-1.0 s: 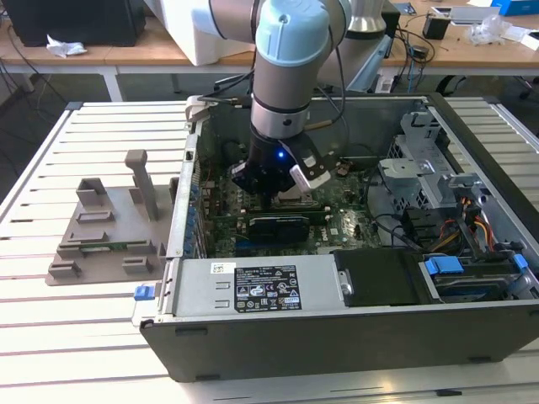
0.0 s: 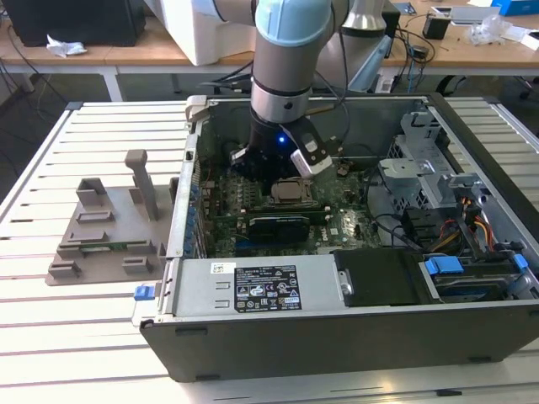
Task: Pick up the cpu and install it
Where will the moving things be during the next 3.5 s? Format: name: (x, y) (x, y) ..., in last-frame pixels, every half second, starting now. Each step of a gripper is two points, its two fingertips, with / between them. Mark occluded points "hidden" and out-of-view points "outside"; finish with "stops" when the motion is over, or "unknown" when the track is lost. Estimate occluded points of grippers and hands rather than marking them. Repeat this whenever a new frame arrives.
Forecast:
gripper: (265, 192)/(265, 192) (270, 188)/(269, 188) (283, 183)/(282, 183) (287, 183)/(286, 183) (288, 182)/(287, 182) (289, 168)/(289, 168) (290, 157)/(290, 157) (290, 156)/(290, 156)

